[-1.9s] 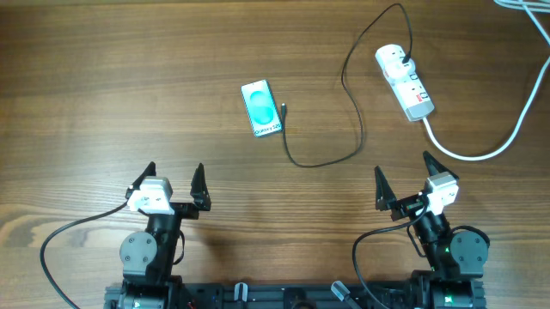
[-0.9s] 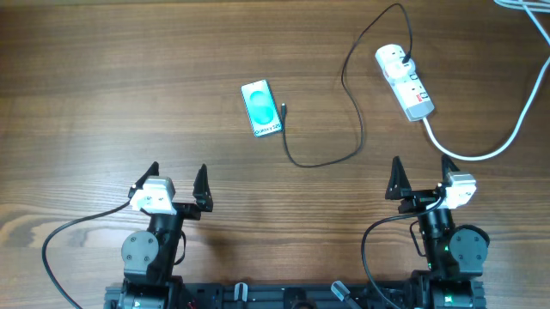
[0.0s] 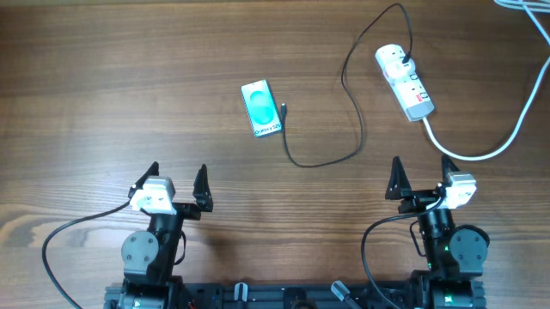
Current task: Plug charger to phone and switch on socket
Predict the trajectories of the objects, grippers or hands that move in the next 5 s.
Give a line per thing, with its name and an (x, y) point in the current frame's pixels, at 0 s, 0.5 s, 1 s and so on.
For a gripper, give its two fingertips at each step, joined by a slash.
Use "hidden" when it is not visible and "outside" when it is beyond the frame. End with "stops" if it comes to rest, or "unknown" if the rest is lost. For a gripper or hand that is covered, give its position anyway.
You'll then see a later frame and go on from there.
robot's left gripper: (158, 164)/(202, 166) (158, 164)/(202, 166) (158, 164)/(202, 166) (158, 164)/(202, 166) (158, 164)/(202, 166) (158, 164)/(202, 166) (158, 164)/(202, 166) (158, 164)/(202, 166) (158, 164)/(202, 166) (154, 155)/(201, 160) (116, 139)/(177, 146)

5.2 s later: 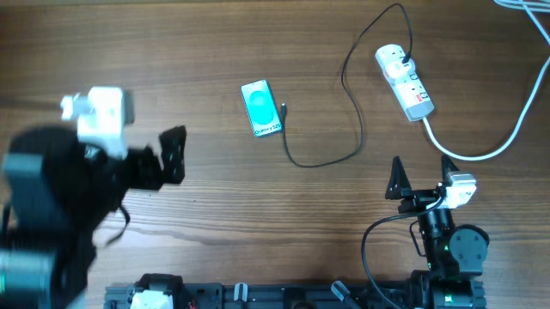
blue-screen smartphone: (261, 108) (261, 108) (261, 108) (261, 108) (261, 108) (261, 108) (261, 108) (258, 109) (254, 111) stops
robot's left gripper: (123, 125)/(182, 128) (180, 97)/(215, 96) (217, 110)/(217, 110) (231, 110)/(269, 98) (243, 111)/(279, 102) (244, 113)/(274, 106) (243, 111)/(278, 102) (247, 116)/(275, 110) (234, 121)/(267, 116) (237, 116)/(266, 113) (236, 130)/(273, 126)

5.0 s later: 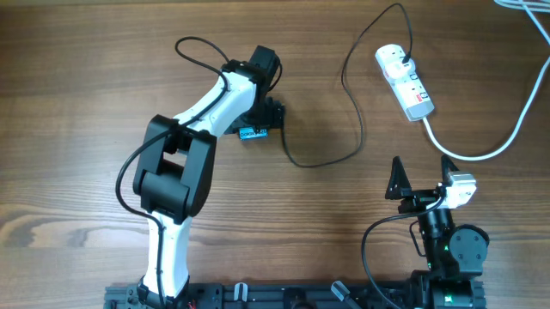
blue-screen smartphone: (251, 112) (249, 112) (249, 112) (249, 112) (249, 112) (249, 112) (249, 112) (247, 112) (251, 113) (261, 116) (265, 115)
robot's left gripper: (236, 130)/(273, 126) (229, 121)/(265, 114) (229, 121)/(265, 114) (229, 120)/(265, 113) (232, 95)/(270, 88) (231, 110)/(268, 103) (232, 113)/(265, 108) (235, 111)/(263, 107) (238, 112)/(262, 105) (251, 115)/(273, 104) (256, 113)/(276, 103)
robot's right gripper: (397, 158)/(442, 156) (397, 158)/(442, 156) (397, 158)/(442, 156) (397, 158)/(442, 156) (397, 158)/(442, 156) (397, 158)/(442, 156) (397, 158)/(442, 156) (397, 158)/(442, 156) (389, 159)/(433, 151) (378, 124)/(417, 114) (314, 106)/(335, 102)

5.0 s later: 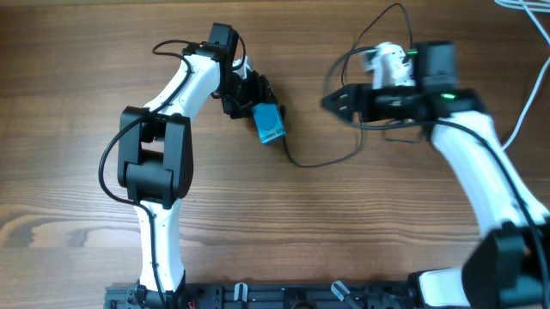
blue-screen smartphone: (265, 115) (265, 115) (265, 115) (265, 115) (263, 114) (267, 98) (258, 63) (245, 56) (257, 42) (262, 40) (261, 45)
robot's left gripper: (256, 113)/(276, 103) (256, 113)/(276, 103) (256, 113)/(276, 102) (256, 113)/(276, 102) (255, 111)/(277, 100) (243, 94)/(267, 75) (254, 49)/(259, 36) (249, 40)/(250, 29) (252, 43)/(251, 28) (257, 43)/(257, 33) (253, 38)/(253, 37)
robot's right gripper: (321, 102)/(342, 100) (262, 123)/(280, 113) (267, 120)/(285, 112) (265, 120)/(278, 115) (270, 119)/(271, 119) (278, 106)/(278, 106) (269, 69)/(270, 69) (254, 64)/(254, 65) (267, 44)/(267, 44) (271, 39)/(272, 39) (258, 48)/(260, 52)

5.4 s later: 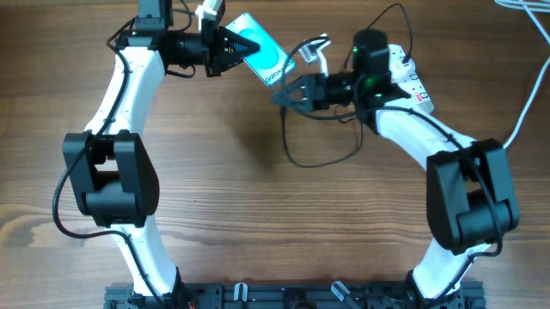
blue-screen smartphone: (260, 49) (286, 70) (295, 76) (295, 75) (294, 67) (264, 51) (253, 47) (258, 42) (259, 40) (260, 45) (264, 48)
robot's left gripper: (258, 50)/(258, 49) (285, 70)/(285, 69) (293, 76)/(293, 76) (294, 75)/(294, 75) (292, 67)/(297, 60) (278, 51)/(282, 41) (269, 43)/(270, 36) (269, 43)/(269, 35) (269, 41)/(269, 40) (271, 46)/(271, 45) (286, 53)/(286, 50)
robot's right gripper: (275, 98)/(275, 96) (302, 89)/(299, 86) (314, 84)/(311, 83) (307, 87)/(307, 87) (305, 80)/(305, 80) (269, 65)/(269, 66) (260, 63)/(260, 64) (267, 56)/(267, 57) (267, 57)/(268, 60) (278, 76)/(278, 80) (278, 79)/(278, 80)

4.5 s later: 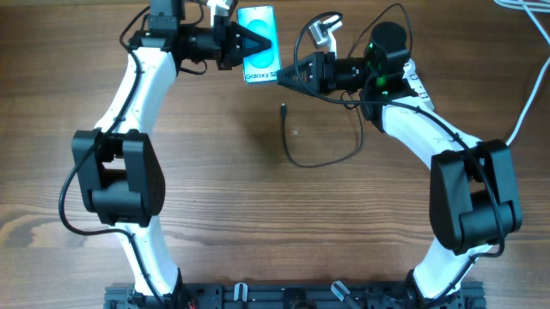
blue-screen smartphone: (260, 45) (264, 48) (268, 52) (271, 54) (271, 52) (264, 57) (245, 75) (241, 91) (238, 102) stops
black charger cable: (352, 98) (352, 98) (352, 98) (352, 98) (352, 98) (352, 98) (352, 98) (352, 98) (353, 99) (358, 101) (362, 103)
robot's left gripper: (271, 46)/(271, 45) (286, 53)/(286, 50) (279, 48)/(280, 44) (286, 51)/(286, 47) (287, 52)/(288, 47) (288, 49)/(288, 49) (253, 79)/(254, 79) (243, 98)/(244, 98) (238, 101)/(239, 101) stops
robot's right gripper: (278, 76)/(278, 80) (278, 79)/(278, 80) (275, 82)/(275, 82) (274, 83)/(274, 83) (274, 81)/(274, 81) (273, 77)/(274, 78) (285, 99)/(294, 110) (342, 158)/(368, 159) (321, 130)/(356, 130) (353, 155)/(353, 155) (336, 140)/(351, 142)

